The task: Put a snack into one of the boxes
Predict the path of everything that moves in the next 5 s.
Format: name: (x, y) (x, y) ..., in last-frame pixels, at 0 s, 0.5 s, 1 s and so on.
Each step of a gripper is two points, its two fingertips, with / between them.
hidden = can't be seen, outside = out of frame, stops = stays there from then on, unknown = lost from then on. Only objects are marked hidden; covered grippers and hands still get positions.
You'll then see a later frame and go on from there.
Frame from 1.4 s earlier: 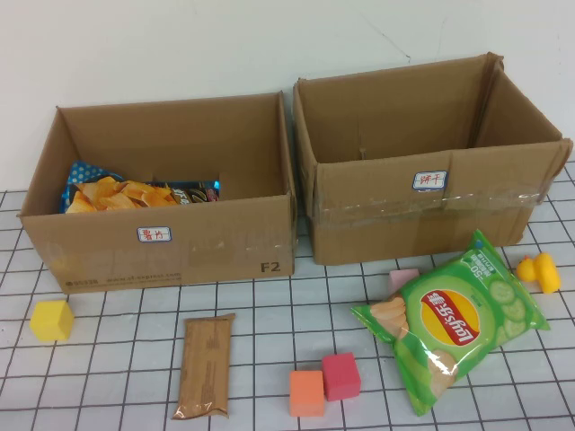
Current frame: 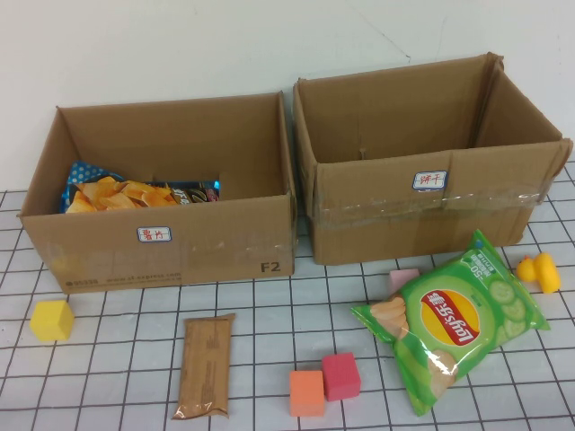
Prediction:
robot's left gripper: outside outside outside outside outside outside outside outside (26, 387)/(26, 387) (163, 331)/(163, 331) (189, 348)/(237, 347)

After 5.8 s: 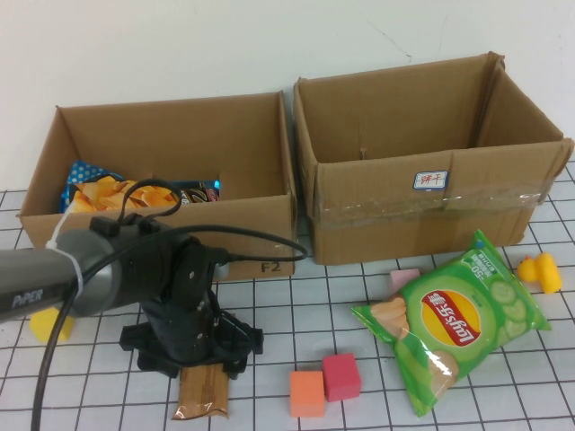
brown snack bar: (205, 366) (203, 368) (265, 229) (327, 91) (338, 25) (354, 96) hidden hidden hidden hidden hidden
robot's left gripper: (183, 372)/(235, 368) (189, 372)/(229, 370) (202, 335)/(245, 333) (315, 120)/(359, 120) (306, 29)/(343, 14) (335, 71)/(372, 73) (369, 21)/(399, 36) (256, 54)/(257, 54) (198, 217)/(198, 217) (69, 377)/(69, 377) outside
robot's right gripper: outside outside outside outside outside outside outside outside outside outside (554, 349)/(573, 300)

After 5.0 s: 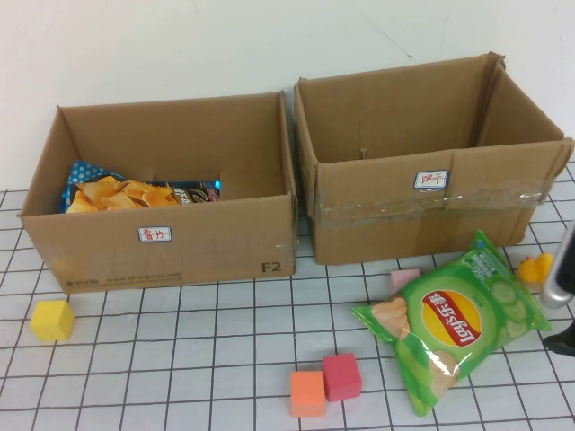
green Lay's chip bag: (452, 320) (449, 321) (429, 326) (416, 320) (403, 315) (386, 238) (326, 119) (259, 88) (192, 79) (213, 147) (225, 180)
pink foam cube: (405, 286) (404, 287) (392, 293) (377, 300) (363, 307) stops
red foam cube: (341, 376) (341, 376) (341, 376) (332, 388) (323, 399) stops
orange foam cube: (306, 393) (306, 393) (306, 393) (296, 401) (285, 409) stops
robot's right gripper: (554, 349)/(573, 300) (526, 361)/(533, 314) (490, 344)/(500, 298) (473, 331)/(479, 303) (456, 302)/(456, 301) (440, 212)/(440, 211) (383, 76)/(383, 75) (340, 33)/(341, 32) (256, 40)/(256, 39) (228, 86)/(252, 57) (273, 56)/(273, 55)

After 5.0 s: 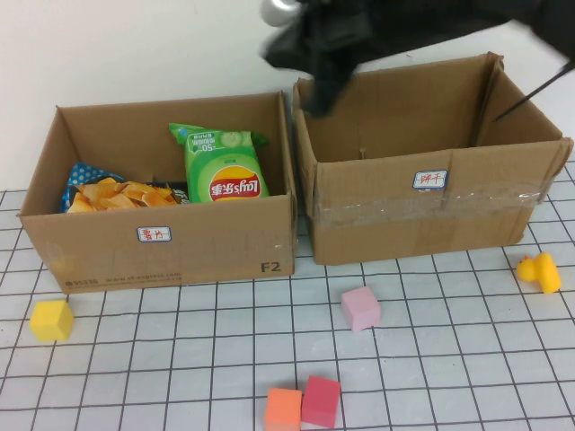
robot's left gripper: outside outside (1, 419)/(1, 419) (13, 414)/(13, 414) (13, 411)/(13, 411) outside outside stops
robot's right gripper: (273, 56)/(273, 55) (465, 125)/(465, 125) outside outside outside outside outside outside outside outside outside

